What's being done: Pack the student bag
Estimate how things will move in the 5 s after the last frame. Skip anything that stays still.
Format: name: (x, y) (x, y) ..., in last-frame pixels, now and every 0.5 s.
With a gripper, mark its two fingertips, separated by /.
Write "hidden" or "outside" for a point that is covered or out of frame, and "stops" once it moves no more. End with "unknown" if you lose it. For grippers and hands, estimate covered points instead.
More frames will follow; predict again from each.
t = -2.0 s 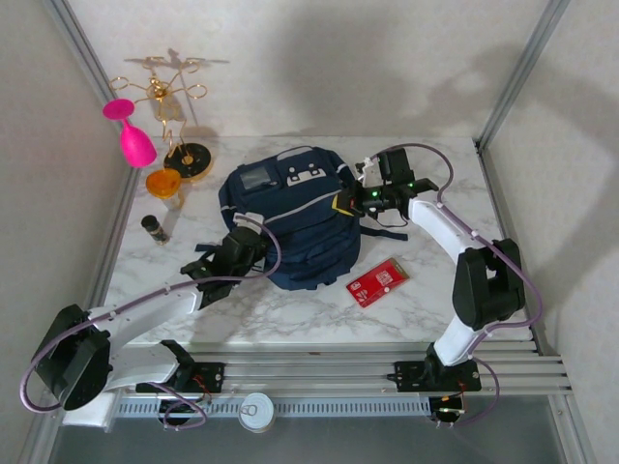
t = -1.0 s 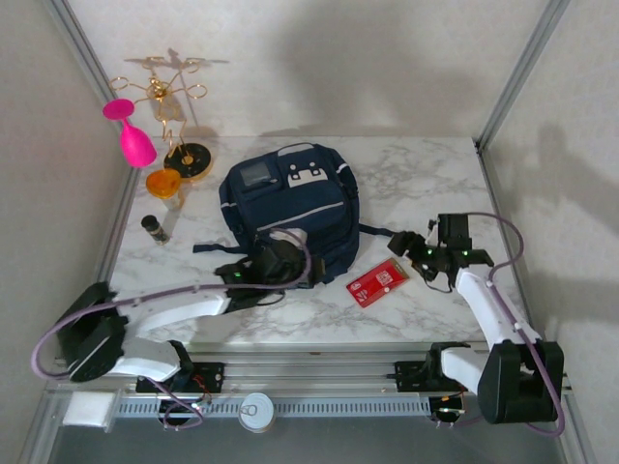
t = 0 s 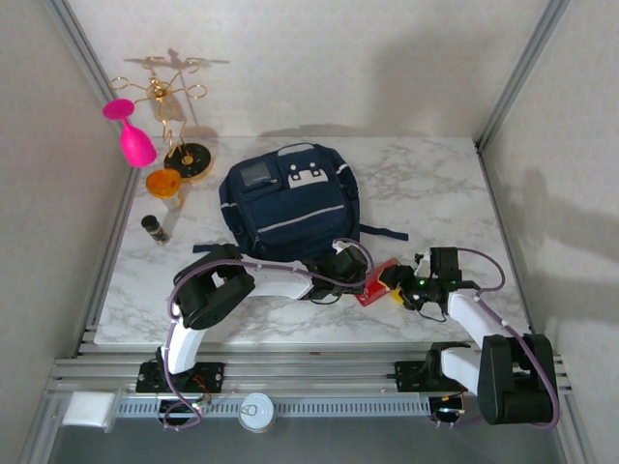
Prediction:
navy blue backpack: (289, 215) (289, 215) (289, 215) (289, 215) (289, 215) (289, 215) (289, 215) (295, 217) (303, 218) stops
red stationery pack: (377, 281) (380, 276) (383, 270) (384, 259) (381, 246) (378, 234) (366, 235) (351, 228) (341, 220) hidden hidden
robot's left gripper: (357, 279)/(361, 280) (358, 279)/(361, 279) (358, 279)/(363, 279) (345, 251)/(358, 253) (291, 227)/(313, 240) (291, 227)/(312, 245) (287, 216)/(300, 227) (299, 209)/(299, 209) (331, 208)/(331, 208) stops
robot's right gripper: (379, 280)/(390, 293) (379, 275)/(386, 284) (381, 280)/(382, 282) (390, 257)/(390, 258) (387, 243)/(388, 243) (383, 244)/(384, 244) (375, 244)/(376, 244) (357, 242)/(357, 242) (338, 221)/(339, 221) (329, 214)/(336, 221) (365, 200)/(366, 201)

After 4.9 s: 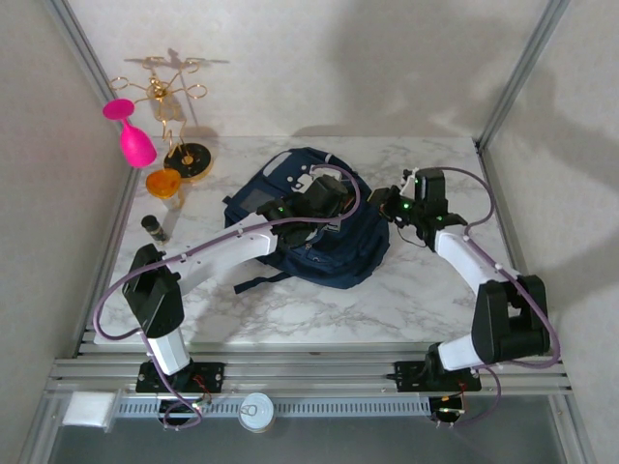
navy blue backpack: (307, 218) (307, 218) (313, 214) (317, 212) (319, 212) (319, 212) (315, 208) stops
robot's left gripper: (331, 205)/(331, 205) (333, 207)/(333, 207) (356, 206)/(356, 206) (326, 209)/(338, 205) (298, 231)/(308, 225) stops
robot's right gripper: (369, 199)/(371, 201) (348, 200)/(348, 201) (400, 194)/(404, 197) (366, 230)/(381, 234) (336, 263)/(348, 264) (332, 264)/(344, 264) (327, 259)/(336, 259) (325, 254)/(333, 253) stops

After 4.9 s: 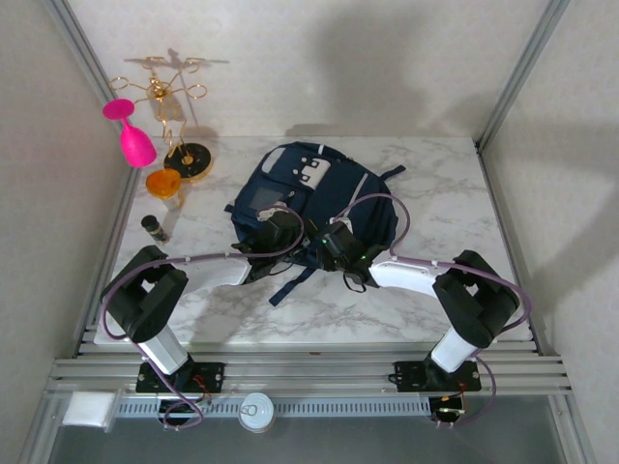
navy blue backpack: (314, 207) (312, 204) (312, 204) (309, 205) (306, 207) (306, 207) (302, 209) (286, 216) (276, 221) (273, 224) (270, 225)
robot's left gripper: (303, 232)/(311, 226) (298, 230)/(306, 224) (304, 230)/(311, 223) (306, 224)/(306, 224) (277, 219)/(284, 213) (312, 240)/(317, 232) (306, 235)/(306, 235) (244, 234)/(246, 233) (258, 256)/(268, 242) (259, 242)/(259, 242) (232, 239)/(232, 239)
robot's right gripper: (324, 253)/(335, 253) (327, 249)/(329, 249) (332, 249)/(333, 249) (344, 244)/(345, 244) (333, 246)/(333, 246) (333, 247)/(333, 247) (335, 241)/(336, 241) (307, 241)/(307, 241) (303, 253)/(304, 253) (305, 252)/(305, 251) (315, 241)/(316, 241)

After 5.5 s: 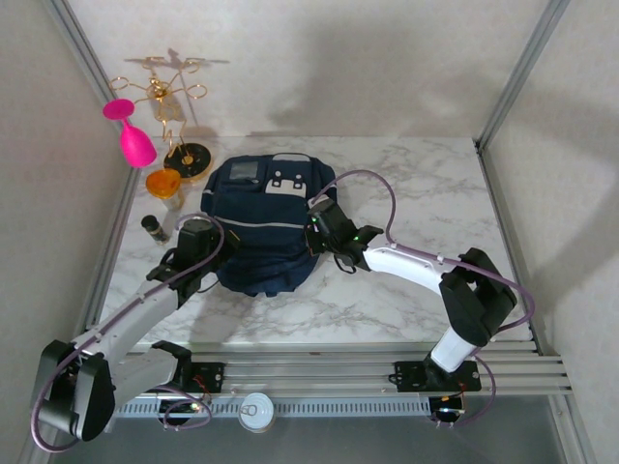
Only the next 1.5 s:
robot's left gripper: (231, 237)/(231, 237) (192, 240)/(213, 223) (152, 253)/(183, 232) (162, 244)/(197, 234)
robot's right gripper: (315, 232)/(315, 232) (350, 213)/(379, 212) (428, 215)/(461, 231) (417, 226)/(450, 232)

